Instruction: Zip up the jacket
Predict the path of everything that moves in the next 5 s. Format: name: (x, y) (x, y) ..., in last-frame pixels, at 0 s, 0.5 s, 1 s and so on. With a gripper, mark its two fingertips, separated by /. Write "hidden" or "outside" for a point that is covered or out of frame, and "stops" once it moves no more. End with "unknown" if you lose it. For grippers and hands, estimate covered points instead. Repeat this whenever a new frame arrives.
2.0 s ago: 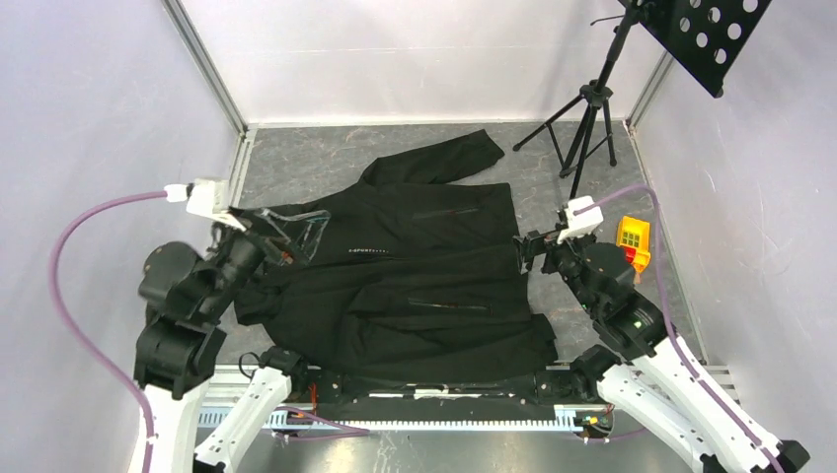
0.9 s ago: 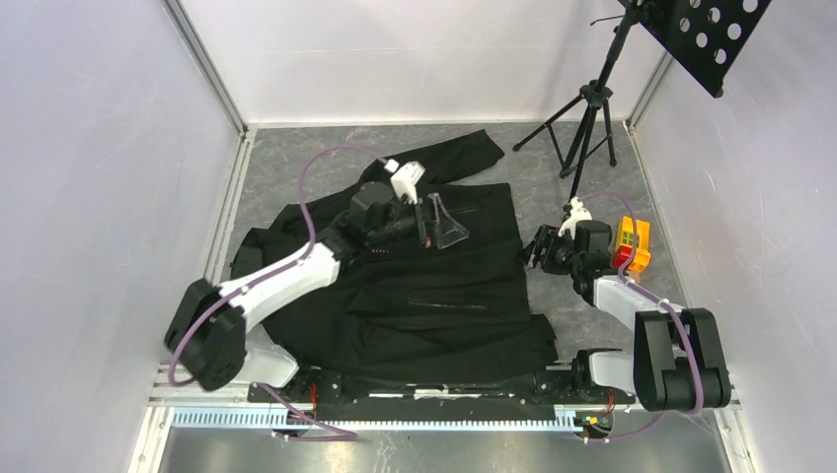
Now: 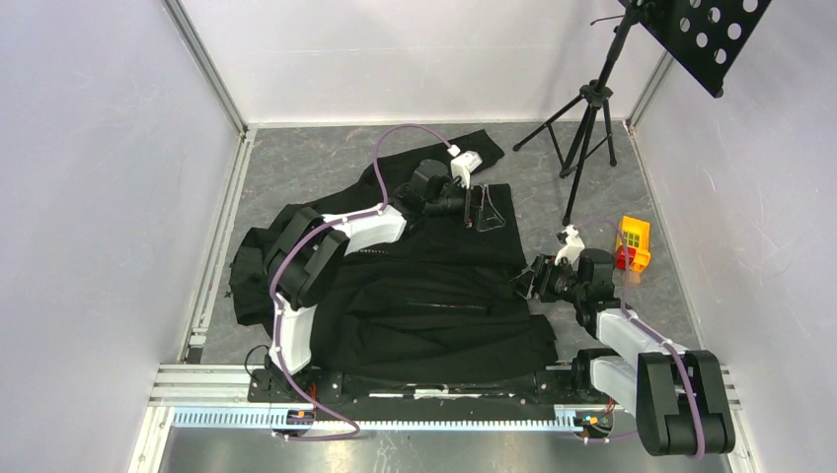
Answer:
robot's left gripper: (487, 215)/(505, 223) (489, 216)/(506, 225) (488, 215)/(505, 224) (507, 181)/(522, 196) (502, 217)/(515, 230) (511, 234)/(524, 253) (510, 245)/(519, 266) (515, 252)/(515, 252) (502, 220)/(502, 220) stops
robot's right gripper: (510, 283)/(524, 284) (519, 266)/(535, 271) (518, 250)/(518, 250) (513, 221)/(520, 222) (513, 266)/(513, 266) (516, 293)/(516, 293) (517, 292)/(517, 292) (520, 290)/(520, 290) (518, 278)/(520, 279) (520, 249)/(536, 251) (519, 263)/(528, 267)

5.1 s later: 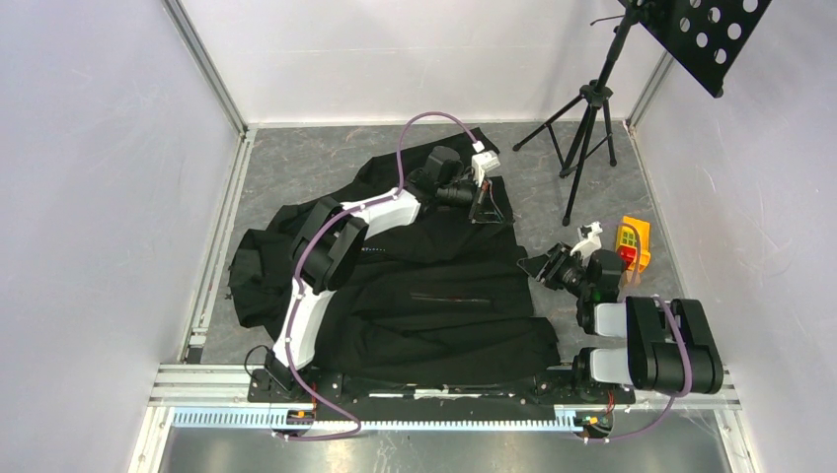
robot's left gripper: (505, 221)/(505, 221) (506, 222)/(506, 222) (495, 211)/(495, 211) (489, 227)/(489, 227) (496, 227)/(496, 227) (494, 228)/(494, 228) (488, 216)/(488, 216) (488, 226)/(488, 226) stops
robot's right gripper: (520, 261)/(527, 264) (522, 253)/(522, 253) (508, 248)/(508, 248) (515, 253)/(518, 254) (515, 241)/(521, 245) (515, 236)/(515, 236) (509, 248)/(509, 248) (512, 247)/(517, 250) (515, 239)/(515, 239) (513, 243)/(517, 245) (509, 234)/(509, 234)

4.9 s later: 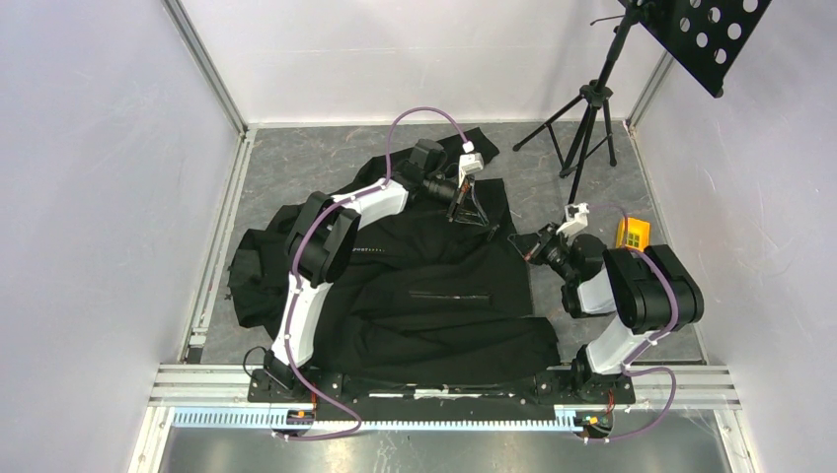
robot's left gripper: (488, 224)/(488, 224) (481, 210)/(481, 210) (487, 212)/(487, 212) (491, 206)/(491, 206) (489, 200)/(489, 200) (490, 205)/(490, 205) (487, 211)/(487, 211) (480, 213)/(480, 213) (476, 224)/(476, 224) stops
robot's right gripper: (511, 236)/(511, 236) (499, 245)/(499, 245) (496, 250)/(496, 250) (500, 246)/(500, 246) (510, 248)/(515, 249) (517, 245)/(517, 245) (511, 229)/(511, 229) (495, 239)/(495, 239) (489, 240)/(489, 240) stops

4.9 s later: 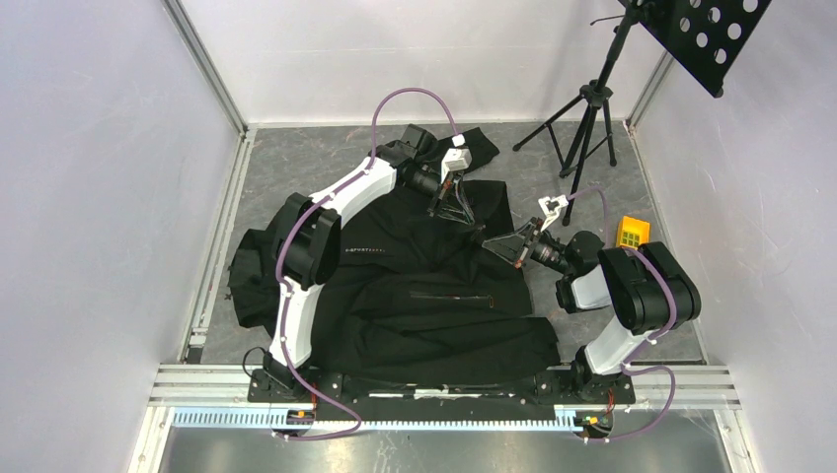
robot's right gripper: (484, 243)/(484, 243) (484, 243)/(484, 243) (484, 243)/(484, 243) (484, 243)/(484, 243) (484, 243)/(484, 243) (483, 242)/(483, 242) (487, 241)/(487, 241) (492, 243)/(492, 243) (500, 241)/(500, 241) stops

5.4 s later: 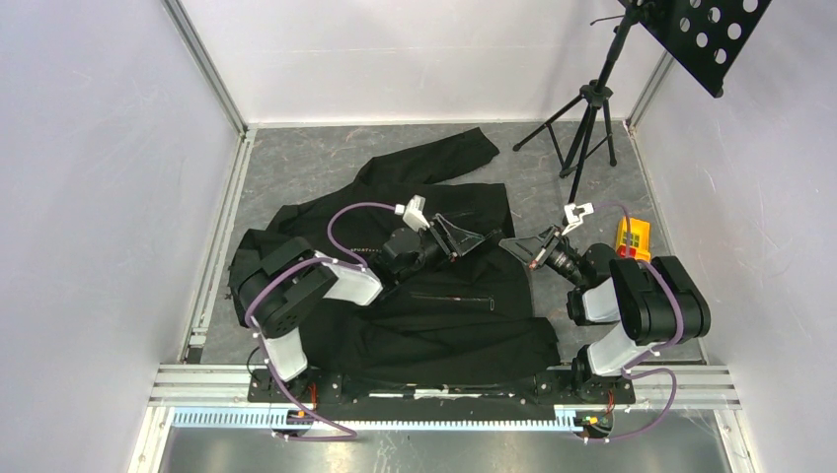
black jacket: (404, 269) (404, 269) (404, 269) (404, 269) (404, 269) (404, 269) (413, 269) (421, 270) stops
robot's left gripper: (474, 242)/(483, 236) (480, 235)/(486, 230) (486, 235)/(490, 231) (490, 233)/(490, 233) (489, 245)/(489, 245) (478, 252)/(478, 252) (408, 252)/(408, 252) (304, 256)/(304, 256) (255, 262)/(259, 259) (251, 246)/(282, 223) (299, 199)/(335, 220)
robot's right gripper: (502, 241)/(502, 241) (502, 241)/(502, 241) (502, 241)/(502, 241) (502, 241)/(502, 241) (510, 247)/(510, 247) (516, 245)/(516, 245) (539, 235)/(539, 235) (549, 243)/(549, 243) (545, 244)/(545, 244) (538, 222)/(571, 228) (517, 206)/(552, 189)

